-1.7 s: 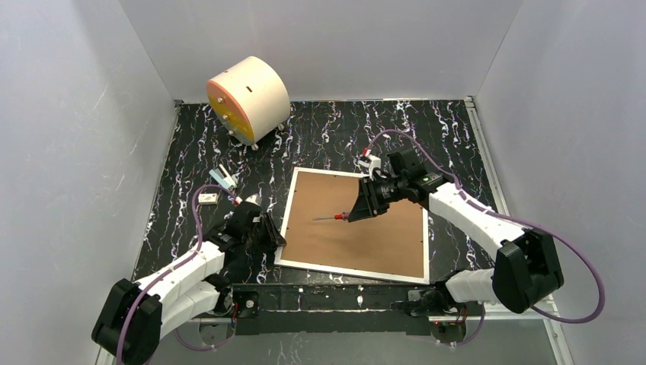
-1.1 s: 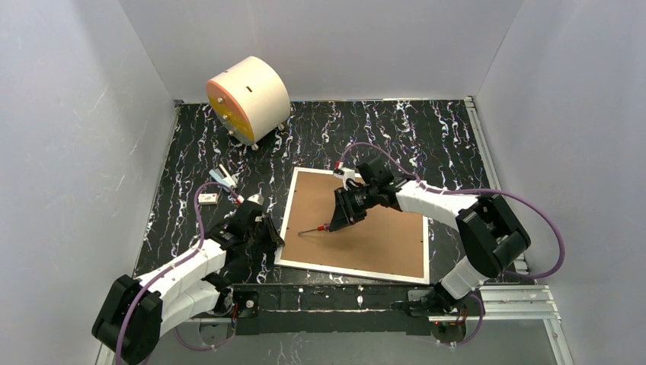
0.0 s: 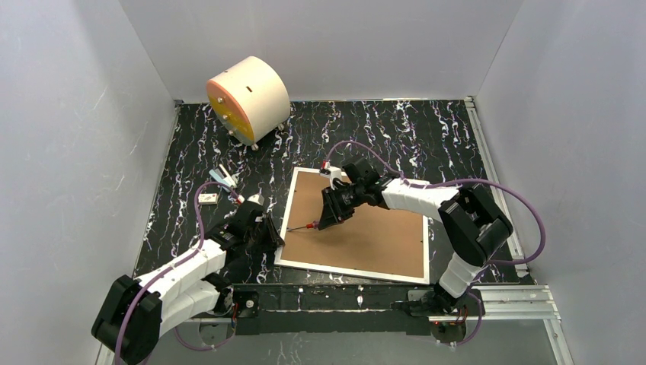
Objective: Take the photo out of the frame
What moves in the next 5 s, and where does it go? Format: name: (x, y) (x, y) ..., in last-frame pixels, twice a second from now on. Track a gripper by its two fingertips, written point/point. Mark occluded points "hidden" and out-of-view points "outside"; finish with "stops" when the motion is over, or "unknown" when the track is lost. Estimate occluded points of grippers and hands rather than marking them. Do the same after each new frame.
red and blue screwdriver: (314, 225) (314, 224) (315, 224) (314, 224) (314, 224) (311, 221) (307, 218) (304, 217) (301, 215) (293, 210) (298, 217)
robot's right gripper: (319, 226)/(322, 225) (322, 226)/(325, 224) (320, 226)/(323, 225) (320, 225)/(323, 224) (318, 225)/(321, 225) (315, 222)/(318, 221) (311, 220)/(314, 219) (308, 219)/(312, 217) (304, 216)/(308, 214) (288, 204)/(292, 202) (297, 213)/(302, 211)

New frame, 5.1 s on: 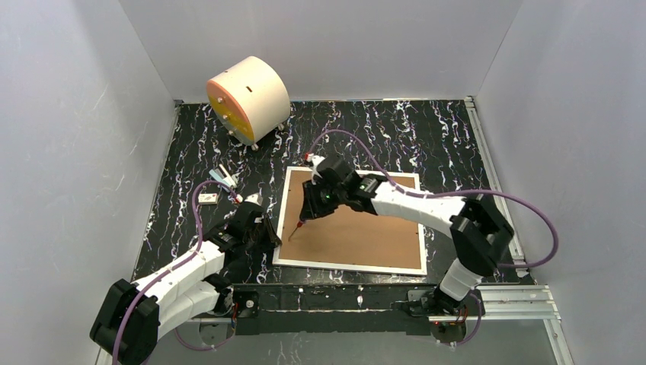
red and blue screwdriver: (302, 221) (311, 220) (314, 218) (313, 223) (311, 222) (308, 220) (298, 213) (290, 208) (305, 202) (327, 194) (331, 197)
robot's left gripper: (275, 243)/(280, 242) (275, 243)/(280, 242) (275, 243)/(280, 242) (276, 243)/(280, 242) (276, 243)/(280, 242) (276, 243)/(280, 242) (276, 243)/(280, 242) (276, 243)/(280, 241) (276, 243)/(280, 242) (284, 246)/(288, 245) (284, 223)/(305, 217)
robot's right gripper: (301, 216)/(306, 215) (311, 217)/(315, 216) (314, 216)/(318, 215) (312, 221)/(316, 219) (312, 219)/(315, 218) (310, 218)/(314, 216) (296, 204)/(300, 202) (281, 201)/(286, 198) (300, 201)/(305, 200) (326, 184)/(330, 184) (330, 189)/(334, 188)

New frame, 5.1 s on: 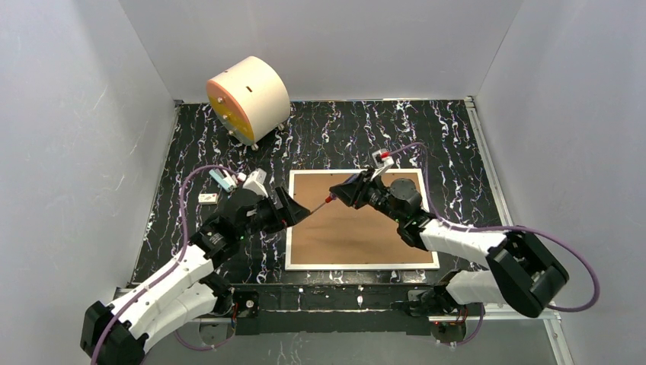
red and blue screwdriver: (331, 198) (328, 199) (333, 193) (325, 193) (320, 195) (320, 200) (319, 201) (317, 199) (314, 196) (332, 180) (336, 176)
robot's left gripper: (290, 218)/(309, 211) (308, 204)/(312, 188) (305, 204)/(305, 186) (310, 206)/(309, 186) (312, 196)/(311, 188) (311, 190)/(311, 188) (309, 186)/(309, 184) (307, 184)/(306, 183) (304, 182)/(303, 180) (298, 203)/(297, 187) (272, 200)/(293, 186)
robot's right gripper: (331, 186)/(334, 185) (327, 190)/(331, 189) (334, 183)/(338, 183) (327, 180)/(331, 179) (323, 188)/(327, 186) (325, 202)/(329, 200) (317, 213)/(326, 208) (320, 204)/(327, 201) (318, 200)/(321, 200) (330, 187)/(334, 188) (345, 178)/(348, 178)

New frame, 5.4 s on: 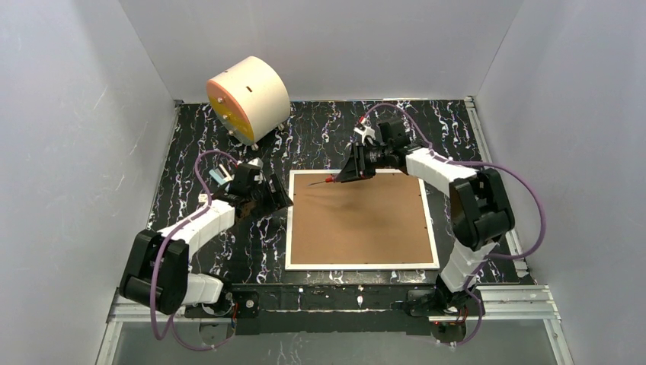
red and blue screwdriver: (333, 178) (330, 184) (326, 186) (323, 186) (321, 186) (321, 185) (319, 183) (311, 176) (302, 174) (296, 174) (308, 177)
robot's left gripper: (273, 211)/(292, 203) (279, 214)/(292, 210) (283, 210)/(292, 208) stops
robot's right gripper: (337, 179)/(340, 179) (333, 183)/(336, 185) (332, 186)/(335, 188) (328, 184)/(331, 186) (325, 185)/(328, 186) (325, 185)/(328, 186) (323, 183)/(326, 185) (312, 171)/(316, 171) (299, 166)/(304, 166) (290, 167)/(295, 166) (303, 174)/(308, 173)

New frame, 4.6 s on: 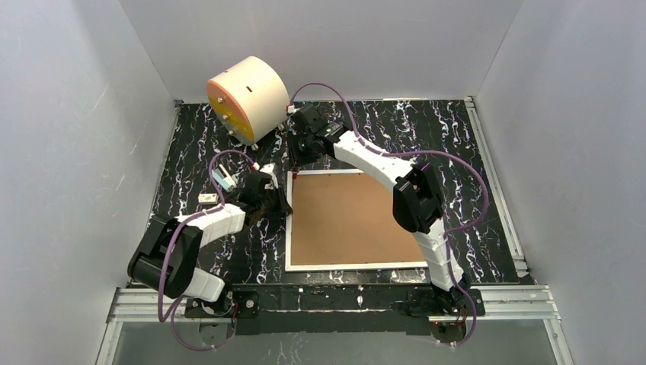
red and blue screwdriver: (295, 173) (313, 178) (364, 211) (389, 246) (398, 253) (403, 251) (403, 251) (399, 241) (406, 222) (421, 226) (416, 223)
robot's left gripper: (287, 212)/(291, 211) (284, 214)/(289, 214) (277, 211)/(292, 209) (295, 173)/(311, 176) (300, 173)/(315, 177) (302, 173)/(316, 177) (301, 172)/(315, 176) (293, 186)/(307, 188) (287, 192)/(301, 193) stops
robot's right gripper: (290, 167)/(295, 166) (312, 171)/(317, 171) (364, 204)/(369, 205) (389, 239)/(395, 240) (396, 251)/(402, 252) (402, 243)/(408, 245) (404, 241)/(410, 243) (401, 227)/(407, 230) (412, 202)/(416, 206) (423, 222)/(424, 227) (424, 218)/(425, 223)

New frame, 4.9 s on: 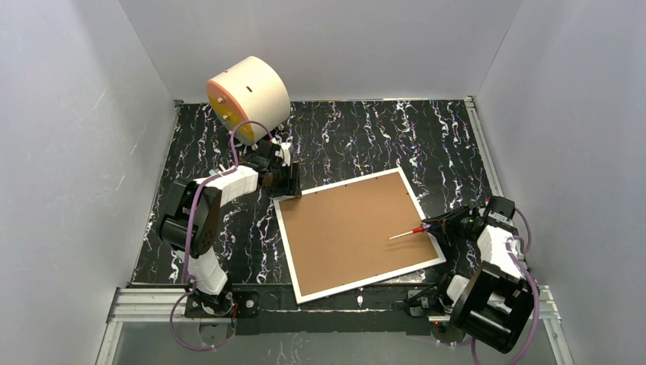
white picture frame with brown backing: (354, 231) (354, 231) (354, 230) (356, 223) (361, 207) (364, 208) stops
red and blue screwdriver: (419, 230) (402, 193) (390, 175) (378, 161) (351, 146) (347, 152) (344, 160) (353, 180) (340, 186) (341, 194) (343, 194)
robot's left gripper: (287, 194)/(301, 194) (287, 194)/(301, 194) (287, 194)/(301, 195) (286, 197)/(300, 198) (288, 217)/(301, 215) (301, 246)/(313, 244) (294, 223)/(311, 221) (319, 209)/(326, 200) (326, 200)/(330, 188) (326, 193)/(330, 181) (335, 196)/(340, 186)
robot's right gripper: (424, 221)/(425, 226) (406, 185)/(408, 189) (393, 168)/(395, 172) (378, 154)/(381, 158) (346, 137)/(349, 140) (326, 149)/(329, 151) (338, 148)/(342, 150) (357, 164)/(360, 167) (346, 170)/(349, 172) (345, 180)/(348, 183) (345, 176)/(349, 178)

